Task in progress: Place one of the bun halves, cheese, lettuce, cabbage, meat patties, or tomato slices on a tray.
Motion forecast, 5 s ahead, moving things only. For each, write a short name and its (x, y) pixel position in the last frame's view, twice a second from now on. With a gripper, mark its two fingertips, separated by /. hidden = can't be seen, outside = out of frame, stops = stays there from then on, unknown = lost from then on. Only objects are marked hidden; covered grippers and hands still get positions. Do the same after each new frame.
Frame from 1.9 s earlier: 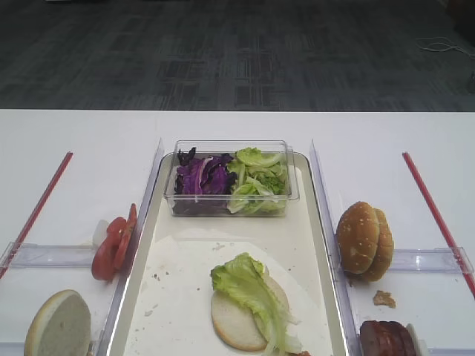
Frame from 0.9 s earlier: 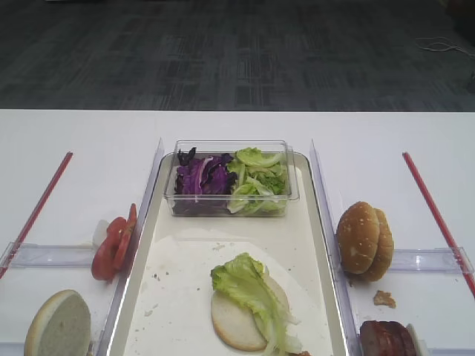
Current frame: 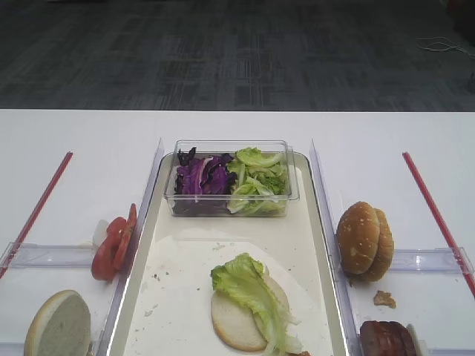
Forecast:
robot's right gripper: outside outside outside outside outside (442, 310)/outside (365, 345)/(420, 343) (340, 344)/(391, 342) (335, 344)/(385, 341) (333, 347)/(383, 345) (329, 352)/(378, 350)

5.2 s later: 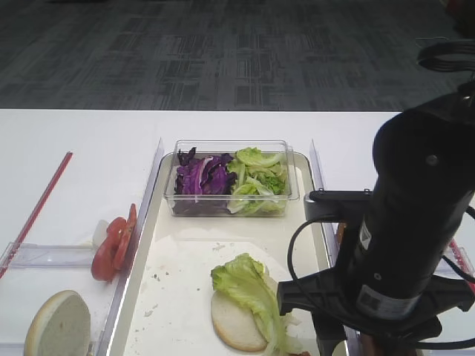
round pink meat slice: (370, 344) (370, 344) (370, 344) hidden hidden hidden hidden hidden hidden (316, 312) (272, 297)
robot's right gripper: (328, 355)/(377, 352) (329, 355)/(377, 353) outside/(379, 355) outside outside outside outside (384, 355)/(393, 354) (379, 342)/(390, 342) (320, 302)/(330, 303) (268, 306)/(276, 307)

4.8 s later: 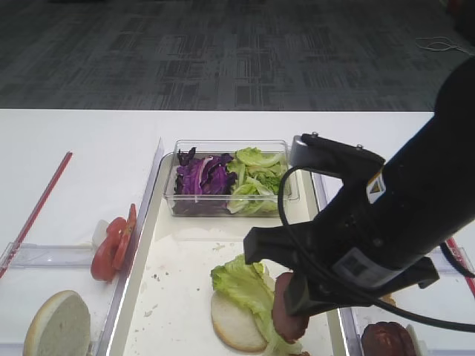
round pink meat slice: (290, 307) (245, 282) (232, 286) (234, 291) (238, 288) (242, 290) (246, 292) (250, 296) (254, 299) stops
robot's right gripper: (290, 308)/(299, 309) (243, 280)/(250, 283) (239, 282)/(244, 285) (237, 284)/(243, 288) (242, 282)/(247, 285) (246, 285)/(252, 288) (250, 289)/(255, 292) (247, 286)/(259, 292) (238, 280)/(269, 298) (243, 279)/(276, 295) (250, 269)/(287, 283)

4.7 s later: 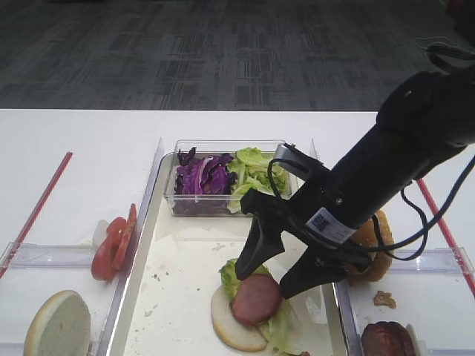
robot's right gripper: (243, 274)/(277, 290) (256, 257)/(294, 270) (297, 203)/(338, 209) (323, 164)/(365, 164) (397, 143)/(436, 145) (439, 140)/outside (464, 145)/outside outside outside outside outside

